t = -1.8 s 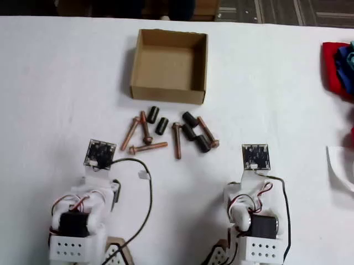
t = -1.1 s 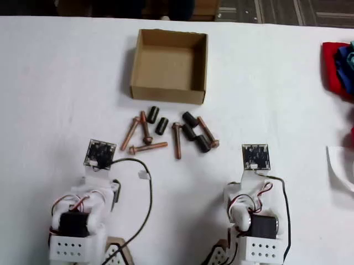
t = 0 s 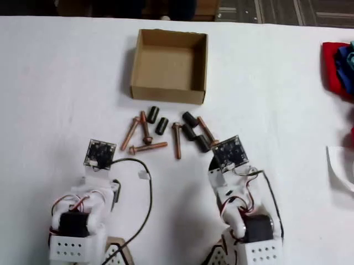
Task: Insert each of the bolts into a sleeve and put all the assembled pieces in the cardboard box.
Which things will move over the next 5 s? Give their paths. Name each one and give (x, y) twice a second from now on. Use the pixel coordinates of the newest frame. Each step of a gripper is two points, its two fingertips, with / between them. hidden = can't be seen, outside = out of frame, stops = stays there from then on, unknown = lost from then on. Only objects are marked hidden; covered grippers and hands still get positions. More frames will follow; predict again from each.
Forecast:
left gripper: (100, 179)/(105, 181) (100, 179)/(105, 181) (100, 179)/(105, 181) (100, 179)/(105, 181) (100, 179)/(105, 181) (100, 179)/(105, 181) (100, 179)/(105, 181) (100, 179)/(105, 181) (87, 160)/(94, 161) (80, 135)/(90, 138) (101, 123)/(115, 127)
right gripper: (216, 156)/(232, 152) (196, 138)/(213, 132) (193, 141)/(211, 134) (191, 143)/(209, 136) (196, 143)/(211, 137) (199, 145)/(210, 139) (200, 138)/(211, 133) (210, 147)/(221, 141) (218, 156)/(228, 149) stops

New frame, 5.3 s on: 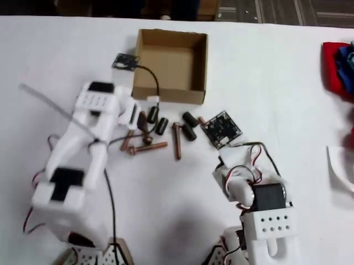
black sleeve: hidden hidden hidden hidden (220, 148) (210, 139) (204, 133) (202, 125) (205, 123) stops
copper bolt: (131, 133) (130, 133) (129, 133) (123, 126) (112, 104) hidden (134, 103) (150, 96) (183, 97) (207, 108) (207, 97)
left gripper: (122, 115)/(139, 119) (125, 121)/(144, 123) (127, 122)/(137, 127) (119, 118)/(128, 124) (109, 92)/(118, 94) (121, 100)/(131, 102) (127, 94)/(139, 97) (140, 85)/(153, 88) (171, 84)/(184, 87) (200, 96)/(213, 99) (199, 81)/(212, 84)
right gripper: (220, 156)/(230, 149) (221, 156)/(231, 149) (221, 156)/(231, 149) (221, 156)/(231, 149) (215, 152)/(227, 147) (205, 142)/(216, 137) (198, 136)/(210, 131) (196, 128)/(209, 123) (198, 124)/(212, 119) stops

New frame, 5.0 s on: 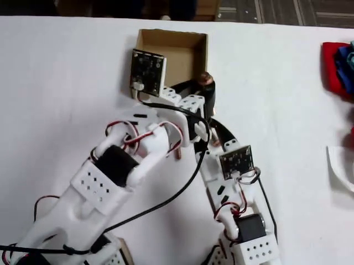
copper bolt: (207, 97) (207, 106) (207, 115) (207, 119) (210, 102) (213, 85) (211, 64) (197, 49) (192, 64) hidden hidden
left gripper: (199, 81)/(212, 84) (198, 92)/(212, 96) (197, 102)/(212, 108) (189, 114)/(205, 120) (153, 128)/(171, 132) (117, 143)/(136, 144) (88, 155)/(109, 154) stops
right gripper: (199, 124)/(213, 120) (199, 124)/(214, 120) (199, 124)/(214, 120) (200, 121)/(215, 117) (203, 103)/(217, 100) (207, 86)/(219, 83) (205, 65)/(217, 63) (192, 50)/(203, 48) (187, 64)/(198, 62) (186, 71)/(197, 69) (180, 74)/(196, 70)

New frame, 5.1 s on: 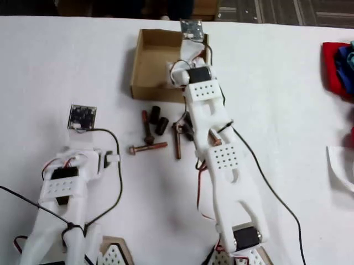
left gripper: (90, 156)/(111, 155) (90, 156)/(111, 155) (90, 156)/(111, 155) (90, 156)/(111, 155) (90, 156)/(111, 155) (90, 156)/(111, 155) (90, 156)/(111, 155) (90, 156)/(111, 155) (90, 156)/(111, 155) (83, 157)/(104, 155) (49, 160)/(69, 155)
right gripper: (179, 75)/(195, 71) (207, 66)/(225, 65) (216, 71)/(233, 71) (214, 72)/(231, 72) (211, 72)/(228, 72) (209, 73)/(227, 72) (205, 81)/(223, 79) (190, 116)/(207, 110) (183, 129)/(197, 124) (176, 130)/(187, 125) (149, 121)/(159, 115)

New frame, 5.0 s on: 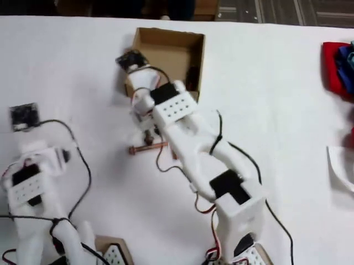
left gripper: (49, 160)/(69, 155) (41, 167)/(61, 160) (51, 161)/(72, 156) (51, 161)/(72, 156) (51, 160)/(72, 155) (50, 158)/(71, 153) (65, 152)/(85, 148) (103, 143)/(123, 138) (127, 145)/(146, 138) (135, 153)/(154, 149) (140, 155)/(160, 155)
right gripper: (149, 121)/(159, 115) (126, 140)/(134, 132) (122, 136)/(130, 129) (127, 119)/(136, 112) (123, 126)/(132, 119) (118, 138)/(127, 131) (136, 118)/(145, 112) (177, 90)/(188, 86) (205, 87)/(217, 85) (212, 88)/(223, 86) (212, 88)/(223, 86)

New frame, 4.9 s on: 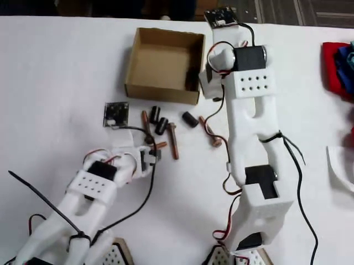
copper bolt: (147, 150) (147, 149) (147, 149) (149, 146) (149, 146) (150, 146) (135, 149) (115, 149) (115, 142) (119, 133) (122, 125)
left gripper: (139, 155)/(160, 155) (139, 153)/(159, 155) (135, 148)/(155, 154) (124, 143)/(141, 151) (127, 140)/(142, 149) (134, 143)/(144, 157) (123, 145)/(125, 153) (103, 143)/(102, 151) (106, 135)/(108, 141) (114, 126)/(125, 126) (120, 119)/(138, 115)
right gripper: (212, 88)/(223, 86) (212, 88)/(223, 86) (212, 88)/(223, 86) (212, 88)/(223, 86) (212, 88)/(223, 86) (212, 88)/(223, 86) (217, 87)/(228, 85) (224, 87)/(236, 85) stops

